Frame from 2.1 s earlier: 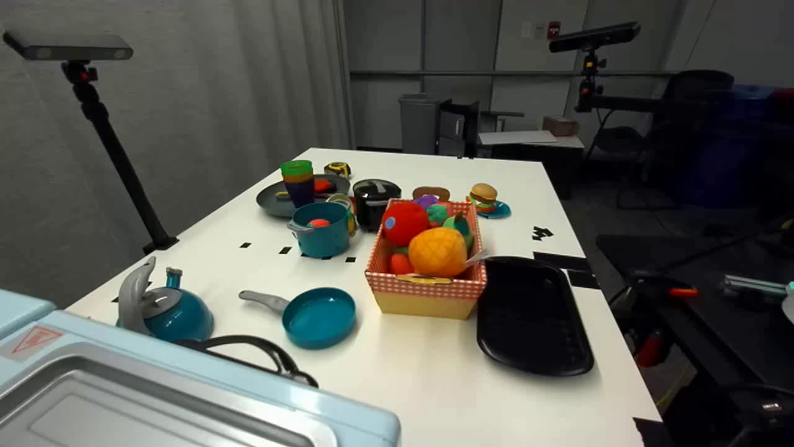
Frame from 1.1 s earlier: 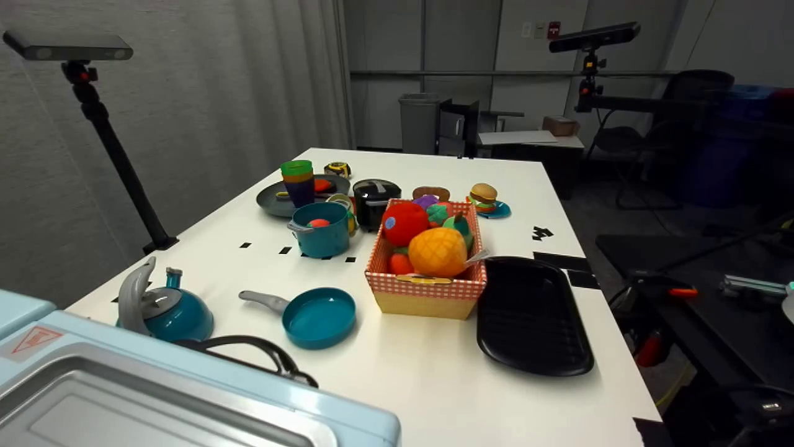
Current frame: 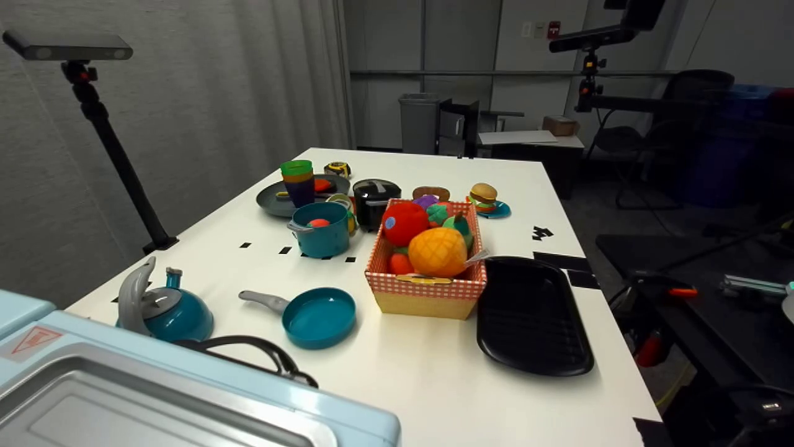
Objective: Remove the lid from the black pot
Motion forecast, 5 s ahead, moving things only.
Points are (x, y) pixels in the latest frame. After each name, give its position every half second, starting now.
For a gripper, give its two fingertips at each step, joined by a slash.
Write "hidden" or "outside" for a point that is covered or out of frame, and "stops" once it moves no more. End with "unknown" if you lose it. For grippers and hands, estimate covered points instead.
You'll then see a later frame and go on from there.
gripper: (616, 3)/(633, 22) (585, 37)/(572, 54) (586, 36)/(567, 51) (563, 58)/(540, 77) (503, 105)/(473, 124) (464, 105)/(428, 115) (460, 103)/(424, 112) (446, 137)/(409, 137) (431, 151)/(398, 154) (418, 158)/(386, 163) (406, 160)/(375, 167)

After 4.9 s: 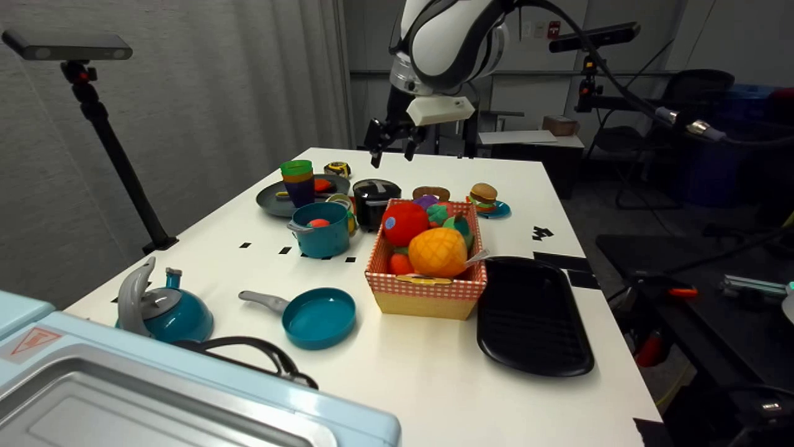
gripper: (407, 159)/(377, 166) (399, 169)/(369, 177) (395, 169)/(364, 177) (394, 170)/(362, 177) (394, 170)/(362, 178) (394, 171)/(362, 178) (394, 172)/(363, 180) (393, 175)/(366, 182) (387, 183)/(378, 186) (389, 197)/(389, 197) (387, 196)/(387, 196)

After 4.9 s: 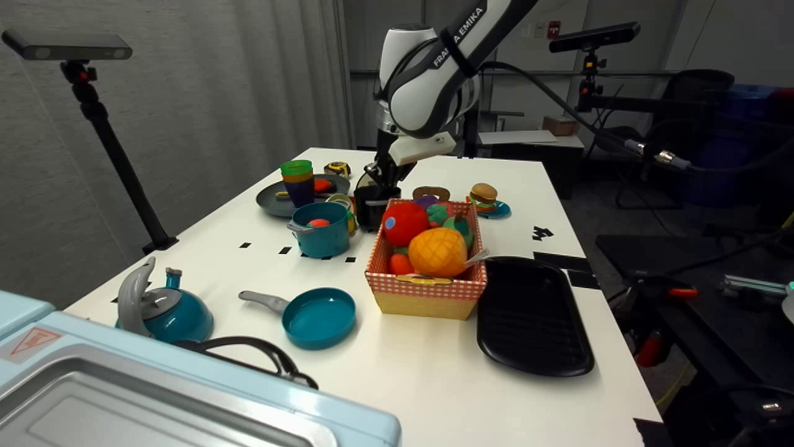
glass pot lid with gray handle: (373, 184) (358, 174) (347, 187) (334, 187) stops
gripper: (388, 196)/(388, 196) (370, 179)/(370, 179) (362, 173)/(362, 173) (360, 176)/(360, 176) (359, 180)/(359, 180) (359, 181)/(359, 181) (362, 180)/(353, 182) (369, 176)/(343, 180) stops

